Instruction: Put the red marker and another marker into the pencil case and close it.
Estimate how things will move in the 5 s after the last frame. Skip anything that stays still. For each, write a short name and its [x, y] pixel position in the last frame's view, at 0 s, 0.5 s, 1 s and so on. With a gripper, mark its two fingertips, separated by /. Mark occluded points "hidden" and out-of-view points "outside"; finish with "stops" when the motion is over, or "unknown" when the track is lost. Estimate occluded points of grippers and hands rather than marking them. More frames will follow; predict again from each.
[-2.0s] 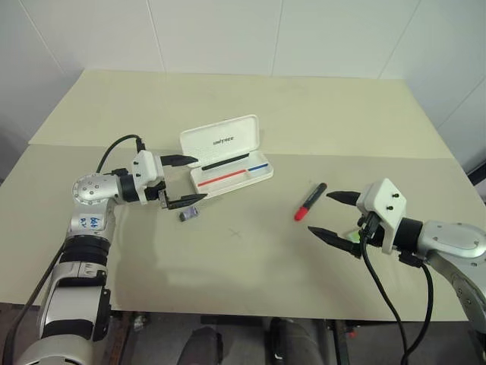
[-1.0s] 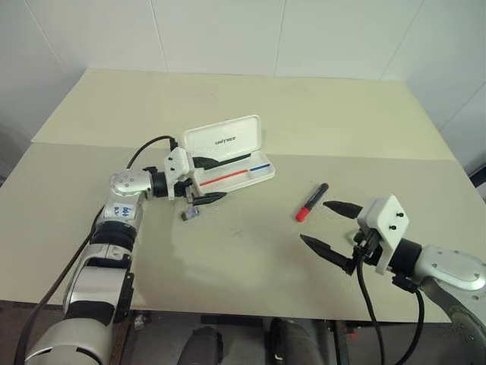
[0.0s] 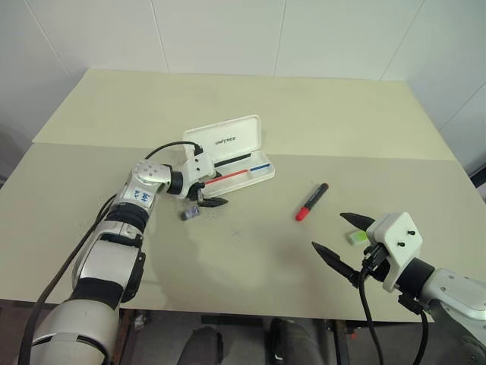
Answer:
white pencil case: [227, 156] [236, 160] [244, 140] [238, 154] [247, 176] [245, 204] [245, 215] stops
left gripper: [222, 176]/[229, 202] [226, 180]/[230, 198] [232, 163]/[238, 182] [226, 178]/[231, 198] [231, 199]/[235, 220] [227, 224]/[229, 246] [226, 233]/[226, 255] [227, 228]/[226, 261] [220, 227]/[220, 265] [200, 216]/[204, 253] [213, 173]/[221, 215]
right gripper: [339, 214]/[311, 242] [340, 211]/[312, 239] [342, 210]/[314, 237] [351, 213]/[323, 241] [357, 239]/[333, 273] [357, 242]/[334, 278] [356, 241]/[334, 277] [355, 239]/[333, 274] [351, 233]/[331, 267] [339, 224]/[324, 259] [339, 208]/[323, 242]

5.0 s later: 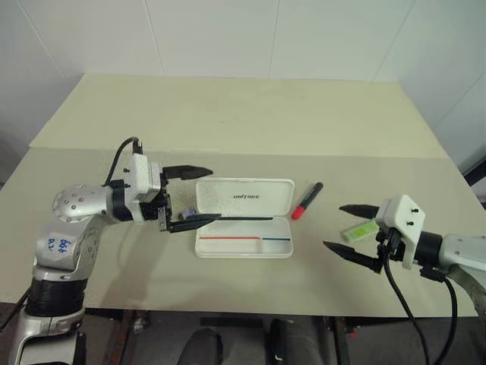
red and black marker: [310, 202] [310, 202] [310, 202] [310, 202] [304, 199] [305, 200] [306, 201] [315, 204] [329, 192] [323, 167] [303, 176]
left gripper: [213, 173]/[221, 215] [222, 155]/[231, 195] [223, 152]/[226, 195] [218, 145]/[219, 191] [217, 142]/[220, 189] [218, 143]/[221, 190] [219, 143]/[222, 190] [223, 145]/[225, 193] [229, 162]/[227, 211] [237, 175]/[232, 225] [227, 184]/[225, 231]
right gripper: [339, 208]/[323, 242] [342, 186]/[317, 210] [333, 182]/[306, 201] [323, 181]/[295, 195] [310, 187]/[290, 200] [311, 194]/[293, 198] [311, 197]/[294, 198] [317, 196]/[305, 199] [330, 185]/[321, 191] [323, 160]/[314, 169] [304, 168]/[294, 180]

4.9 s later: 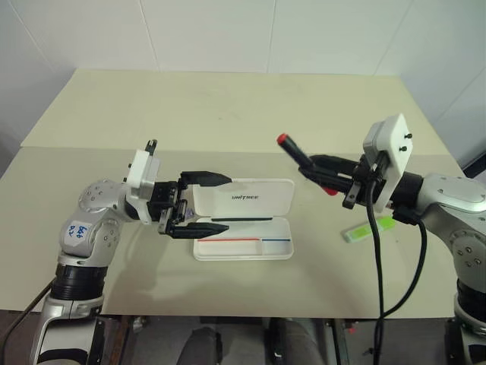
red and black marker: [308, 165] [285, 218] [257, 224] [241, 228] [240, 233] stops
left gripper: [232, 180]/[229, 227] [206, 198]/[206, 243] [192, 206]/[193, 251] [190, 204]/[193, 249] [193, 199]/[196, 245] [208, 198]/[210, 243] [225, 198]/[225, 246] [238, 200]/[235, 247] [247, 198]/[241, 245] [252, 194]/[246, 240] [249, 197]/[245, 243]
right gripper: [309, 157]/[298, 169] [282, 212]/[279, 226] [253, 217]/[252, 229] [239, 219]/[239, 234] [233, 214]/[237, 244] [250, 212]/[251, 246] [295, 206]/[288, 236] [344, 202]/[329, 224] [382, 193]/[360, 211] [376, 202]/[359, 235] [367, 214]/[365, 249]

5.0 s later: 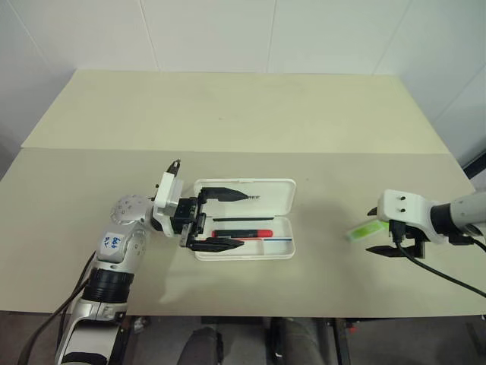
green highlighter: [371, 229] [370, 228] [368, 227] [367, 227] [367, 227] [354, 210] [347, 193] [333, 173] [301, 157] [258, 194] [230, 226]
left gripper: [249, 197]/[245, 243] [245, 199]/[243, 246] [241, 201]/[242, 249] [238, 203]/[241, 251] [238, 203]/[241, 251] [240, 195]/[241, 242] [241, 193]/[240, 240] [236, 194]/[234, 240] [221, 196]/[221, 241] [207, 203]/[207, 247] [205, 205]/[205, 249]
right gripper: [367, 214]/[365, 249] [362, 216]/[363, 244] [358, 218]/[360, 239] [355, 220]/[358, 234] [355, 220]/[358, 234] [342, 202]/[341, 217] [335, 184]/[332, 199] [322, 162]/[317, 178] [291, 142]/[285, 161] [249, 179]/[245, 199] [214, 213]/[218, 233]

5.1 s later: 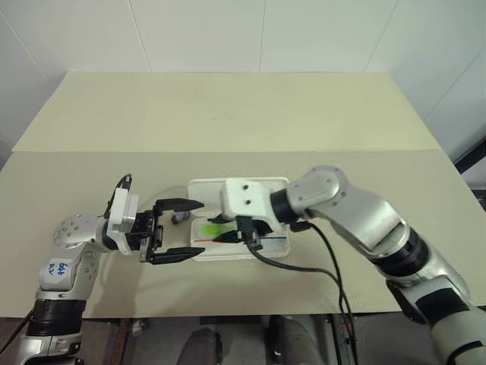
green highlighter: [225, 232] [216, 239] [219, 248] [222, 247] [226, 247] [229, 246] [231, 247] [232, 248] stops
left gripper: [204, 205]/[205, 249] [204, 204]/[207, 248] [194, 205]/[197, 248] [195, 203]/[199, 247] [197, 201]/[201, 245] [198, 200]/[202, 243] [202, 200]/[205, 244] [207, 202]/[212, 245] [178, 193]/[193, 233] [148, 184]/[173, 221] [131, 185]/[164, 213]
right gripper: [207, 220]/[213, 240] [203, 229]/[205, 245] [205, 240]/[208, 255] [206, 239]/[209, 255] [208, 239]/[211, 254] [209, 239]/[213, 254] [208, 233]/[213, 269] [211, 224]/[216, 278] [235, 207]/[236, 254] [259, 191]/[256, 230] [276, 200]/[274, 239]

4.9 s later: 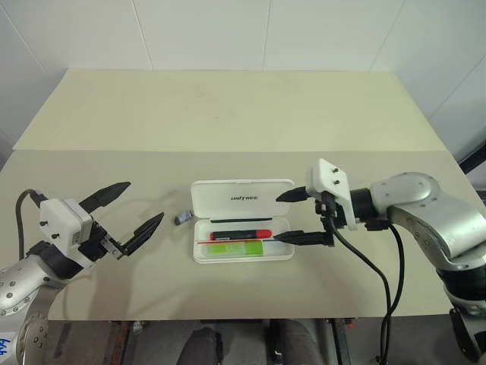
small purple eraser: [187, 215] [187, 215] [187, 215] [187, 215] [187, 215] [188, 212] [188, 204] [189, 186] [195, 148] [235, 150] [271, 189]
left gripper: [131, 182]/[164, 212] [133, 191]/[165, 216] [144, 195]/[173, 216] [159, 200]/[185, 222] [172, 203]/[193, 225] [179, 201]/[194, 219] [188, 200]/[193, 208] [188, 182]/[194, 190] [194, 144]/[201, 153] [234, 145]/[240, 157] [270, 185]/[275, 196]
right gripper: [276, 200]/[273, 237] [279, 203]/[276, 248] [286, 219]/[281, 263] [289, 217]/[282, 259] [292, 214]/[282, 254] [292, 213]/[281, 252] [293, 213]/[282, 252] [298, 211]/[285, 249] [302, 211]/[289, 249] [323, 222]/[309, 260] [346, 263]/[337, 307]

